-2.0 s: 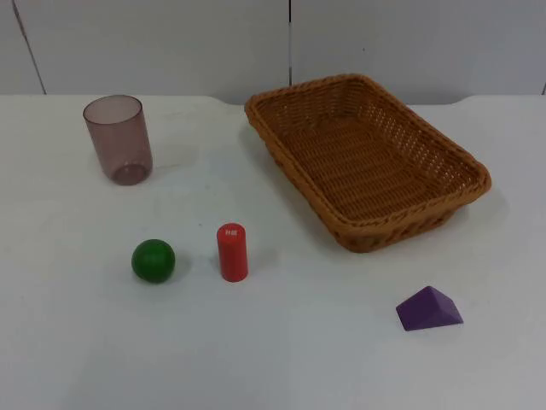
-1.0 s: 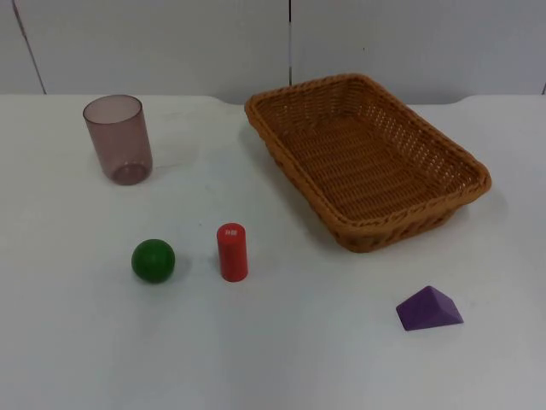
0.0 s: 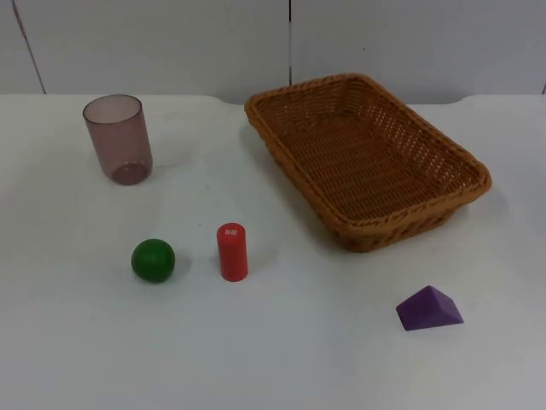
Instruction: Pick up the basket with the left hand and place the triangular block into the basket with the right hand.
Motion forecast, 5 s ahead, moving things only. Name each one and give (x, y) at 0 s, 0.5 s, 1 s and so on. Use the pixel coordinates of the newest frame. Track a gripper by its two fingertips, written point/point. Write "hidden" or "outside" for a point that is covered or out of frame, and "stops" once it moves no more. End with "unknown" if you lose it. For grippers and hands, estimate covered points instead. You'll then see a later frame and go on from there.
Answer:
brown wicker basket: (365, 161) (365, 161) (365, 161) (365, 161) (365, 161) (365, 161) (368, 161) (375, 146) (382, 77) (277, 64) (170, 83)
robot's left gripper: outside (235, 43)/(324, 40) (265, 109)/(342, 108) (253, 155)/(320, 135) (278, 180)/(340, 153) (300, 191)/(330, 176) (315, 206)/(332, 196) (316, 199)/(324, 195) (297, 93)/(308, 89) (182, 80)/(194, 76) (53, 108)/(65, 103)

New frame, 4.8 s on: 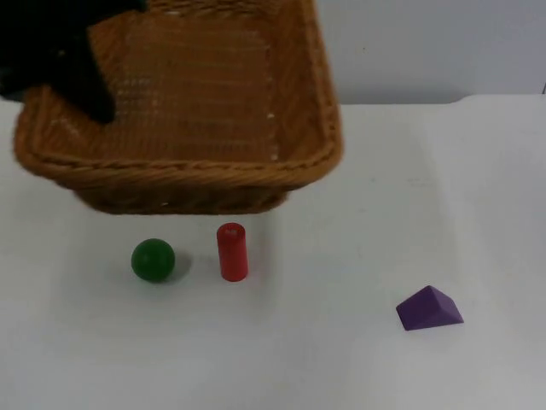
brown wicker basket: (186, 82) (146, 84) (129, 81) (128, 79) (129, 79) (132, 79) (143, 79) (154, 79) (221, 110) (284, 141) (285, 140)
purple triangular block: (429, 310) (429, 310) (429, 310) (429, 310) (429, 310) (433, 294) (452, 211) (470, 129) hidden hidden (334, 65)
robot's left gripper: (85, 115)/(98, 111) (45, 113)/(57, 109) (46, 105)/(58, 102) (46, 105)/(58, 101) (47, 105)/(59, 101) (47, 105)/(59, 101) (47, 105)/(59, 101) (56, 106)/(68, 101) (150, 144)/(162, 139) (187, 173)/(199, 168) (188, 173)/(199, 167)
robot's right gripper: outside outside (511, 281)/(529, 213) (461, 317)/(454, 252) (460, 357)/(441, 291) (454, 343)/(441, 293) (433, 310)/(434, 288) (436, 175)/(459, 166) outside outside (314, 99)/(340, 85)

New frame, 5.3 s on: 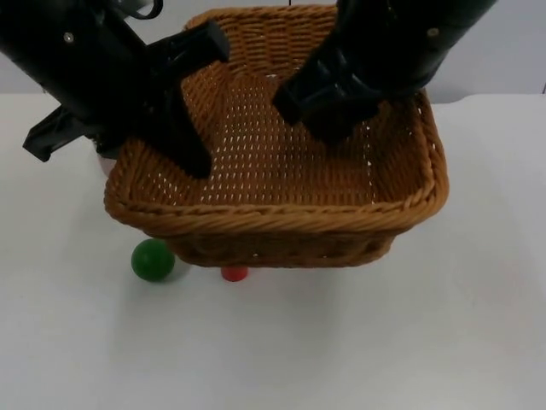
brown wicker basket: (287, 139) (287, 138) (287, 137) (287, 138) (292, 132) (320, 99) (348, 125) (348, 163) (345, 160) (343, 166) (342, 173)
purple triangular block: hidden hidden (312, 127) (312, 128) (315, 123) (336, 95) (360, 123) (357, 162) (354, 159) (351, 167) (350, 175)
robot's left gripper: (190, 172)/(201, 166) (191, 171)/(202, 165) (191, 170)/(202, 164) (191, 170)/(202, 165) (195, 174)/(205, 169) (244, 129)/(253, 124) (287, 158)/(295, 154) (282, 190)/(290, 187) (281, 188)/(289, 185) (261, 197)/(307, 177) (230, 155)/(293, 140)
robot's right gripper: (323, 126)/(348, 111) (313, 124)/(342, 108) (263, 75)/(340, 36) outside outside outside outside outside outside outside outside

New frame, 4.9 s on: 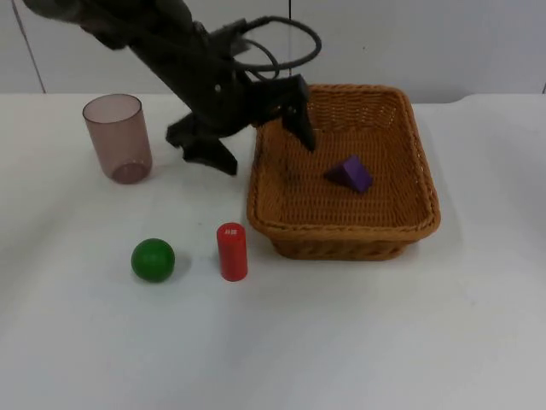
robot's left gripper: (239, 163)/(300, 146) (173, 88)/(244, 87) outside outside outside outside outside outside stops

